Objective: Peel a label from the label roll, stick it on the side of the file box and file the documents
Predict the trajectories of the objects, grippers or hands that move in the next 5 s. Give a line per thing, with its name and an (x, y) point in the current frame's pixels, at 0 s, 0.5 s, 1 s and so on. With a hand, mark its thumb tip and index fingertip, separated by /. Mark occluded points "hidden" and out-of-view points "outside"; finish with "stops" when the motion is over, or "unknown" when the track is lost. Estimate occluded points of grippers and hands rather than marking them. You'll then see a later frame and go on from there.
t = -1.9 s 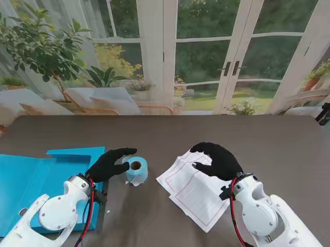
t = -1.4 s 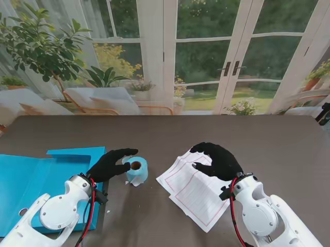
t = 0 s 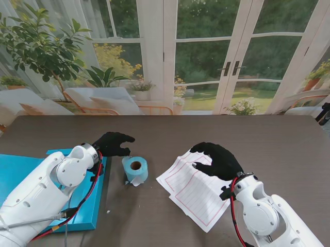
blue label roll: (136, 170) (136, 170) (136, 170) (136, 170) (136, 170) (136, 170) (136, 170) (136, 172) (137, 169) (141, 159) (145, 155)
white label: (137, 181) (137, 181) (137, 181) (137, 181) (137, 181) (137, 181) (137, 181) (136, 183) (141, 178) (148, 166) (154, 161)
left hand: (129, 151)/(135, 140) (133, 160)/(136, 146) (137, 165)/(136, 147) (138, 166)/(136, 150) (138, 167)/(138, 153) (138, 167)/(141, 154) (138, 168)/(143, 156) (138, 169)/(142, 157) (137, 165)/(138, 154) (139, 154)/(139, 145) (143, 149)/(140, 142)
right hand: (193, 164)/(190, 151) (193, 164)/(190, 151) (192, 165)/(189, 152) (191, 166)/(188, 154) (191, 167)/(188, 154) (191, 167)/(188, 154) (190, 167)/(187, 155) (190, 168)/(187, 156) (190, 168)/(186, 157) (187, 167)/(186, 155) (172, 163)/(175, 151)

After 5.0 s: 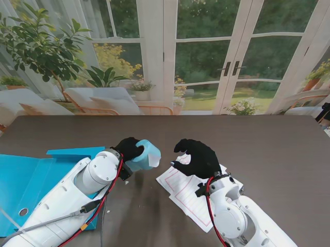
right hand: (172, 163)/(175, 151) (161, 166)/(165, 151) (155, 168)/(161, 151) (151, 168)/(157, 151) (152, 165)/(159, 150) (153, 162)/(158, 151) (153, 163)/(158, 152) (154, 164)/(158, 154) (156, 163)/(159, 158) (157, 163)/(159, 159) (159, 163)/(161, 159)

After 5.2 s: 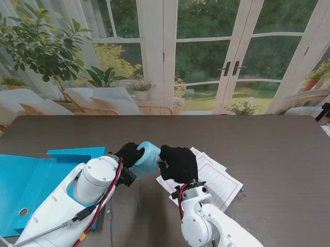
blue label roll: (146, 158) (146, 158) (146, 159) (143, 160) (143, 163) (143, 167) stops
white label: (159, 161) (160, 161) (165, 157) (174, 152) (177, 152) (179, 153) (179, 153) (179, 154) (178, 154) (178, 155) (176, 157)
left hand: (144, 150)/(140, 145) (143, 150)/(139, 146) (143, 151)/(138, 146) (144, 153)/(138, 146) (144, 158)/(139, 148) (145, 163)/(140, 151) (145, 164)/(141, 151) (144, 165)/(141, 150) (141, 160)/(137, 146) (128, 154)/(121, 144) (105, 161)/(94, 156)
right hand: (159, 163)/(161, 158) (160, 163)/(162, 158) (166, 158)/(167, 154) (175, 154)/(177, 149) (178, 154)/(180, 149) (179, 155)/(182, 150) (179, 155)/(182, 150) (179, 155)/(182, 150) (179, 156)/(181, 150) (178, 156)/(181, 151) (177, 158)/(179, 153)

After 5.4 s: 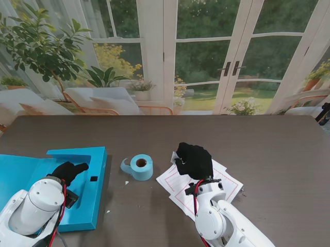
white label: (175, 158) (176, 158) (176, 157) (176, 157) (176, 156) (175, 157) (173, 159) (168, 159) (155, 157) (144, 156) (131, 156)
blue file box: (49, 189) (50, 189) (50, 189) (51, 189) (52, 189) (52, 188) (52, 190) (56, 184) (64, 178) (69, 175) (73, 173)
left hand: (87, 166)/(72, 166) (92, 164)/(78, 164) (97, 163)/(84, 162) (102, 161)/(89, 159) (105, 160)/(94, 156) (104, 163)/(94, 157) (99, 169)/(92, 163) (100, 163)/(95, 155) (105, 156)/(102, 149) (108, 153)/(106, 145) (112, 152)/(110, 144)
right hand: (176, 160)/(178, 154) (176, 159)/(178, 154) (177, 159)/(179, 154) (177, 158)/(179, 153) (177, 158)/(179, 153) (176, 158)/(178, 153) (173, 160)/(175, 154) (168, 160)/(170, 155) (155, 158)/(157, 153) (144, 157)/(146, 152) (132, 158)/(133, 153)

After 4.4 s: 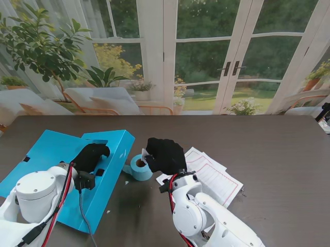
white label: (145, 156) (132, 156) (127, 156) stops
right hand: (146, 157)/(147, 151) (133, 158)/(134, 153) (127, 157)/(128, 151) (127, 156)/(128, 151) (127, 156)/(128, 150) (128, 156)/(129, 150) (129, 156)/(132, 151) (132, 156)/(134, 150) (133, 155)/(135, 146) (131, 155)/(135, 143) (129, 157)/(133, 143)

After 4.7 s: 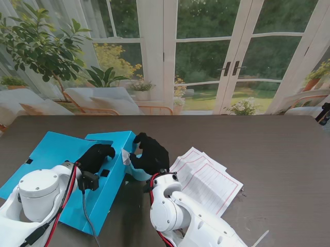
white label: (126, 157) (125, 157) (125, 157) (124, 158) (125, 159) (125, 160) (123, 160) (119, 160) (113, 160) stops
blue file box: (71, 175) (69, 177) (68, 178) (66, 180) (66, 181) (67, 181) (65, 182) (59, 183) (53, 182) stops
left hand: (113, 155)/(110, 146) (113, 156)/(110, 146) (112, 156)/(109, 147) (112, 158)/(109, 148) (112, 159)/(110, 149) (112, 160)/(110, 149) (110, 160)/(108, 150) (105, 160)/(103, 150) (101, 158)/(97, 150) stops
right hand: (130, 155)/(134, 142) (127, 158)/(132, 143) (124, 161)/(130, 144) (123, 161)/(130, 145) (123, 161)/(131, 144) (123, 161)/(131, 143) (125, 159)/(134, 141) (134, 156)/(142, 138) (144, 154)/(150, 137) (150, 156)/(155, 138) (154, 157)/(159, 139)

